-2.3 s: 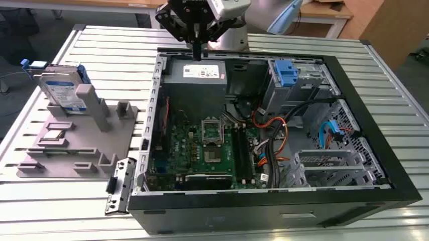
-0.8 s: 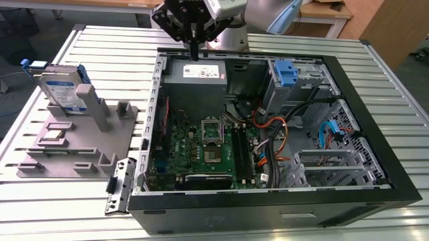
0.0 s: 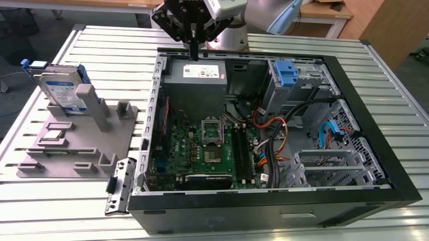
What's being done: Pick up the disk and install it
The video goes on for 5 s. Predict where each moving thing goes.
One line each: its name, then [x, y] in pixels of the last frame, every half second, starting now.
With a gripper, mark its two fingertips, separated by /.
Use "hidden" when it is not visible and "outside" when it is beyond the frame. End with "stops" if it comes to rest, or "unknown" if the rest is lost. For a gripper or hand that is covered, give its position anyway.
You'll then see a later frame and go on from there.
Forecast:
gripper: [191, 62]/[191, 62] [190, 62]/[190, 62] [187, 62]/[187, 62] [184, 62]/[184, 62] [181, 62]/[181, 62] [179, 62]/[178, 62] [175, 62]/[175, 62] [172, 62]/[171, 62] [168, 62]/[168, 62] [164, 62]/[163, 62] [163, 62]/[163, 62]

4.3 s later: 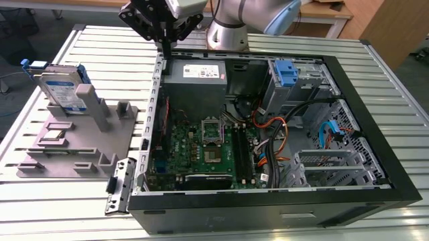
gripper: [165, 62]/[165, 62] [163, 62]/[163, 62] [163, 62]/[163, 62] [162, 62]/[162, 62] [160, 63]/[160, 63] [157, 63]/[157, 63] [153, 63]/[153, 63] [148, 63]/[148, 63] [142, 63]/[142, 63] [136, 64]/[136, 64] [131, 64]/[130, 64]

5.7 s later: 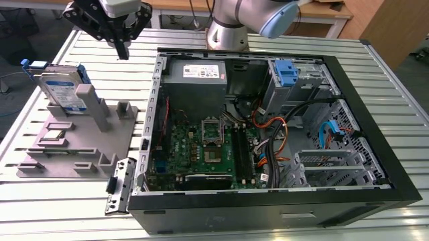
gripper: [122, 64]/[122, 64] [121, 64]/[121, 64] [118, 65]/[118, 65] [113, 65]/[113, 65] [112, 65]/[112, 65] [112, 65]/[112, 65] [111, 65]/[111, 65] [108, 65]/[108, 65] [103, 65]/[103, 65] [94, 66]/[94, 66] [87, 67]/[87, 67]

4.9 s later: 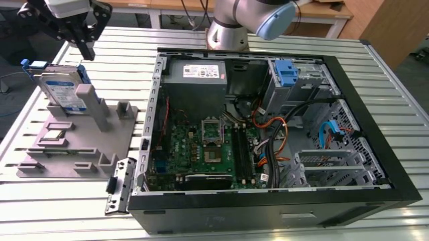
gripper: [88, 67]/[88, 67] [82, 68]/[82, 68] [77, 68]/[77, 68] [72, 68]/[72, 68] [68, 69]/[68, 69] [65, 69]/[65, 69] [62, 69]/[62, 69] [58, 69]/[58, 69] [55, 70]/[55, 70] [53, 72]/[53, 72] [51, 73]/[51, 73]

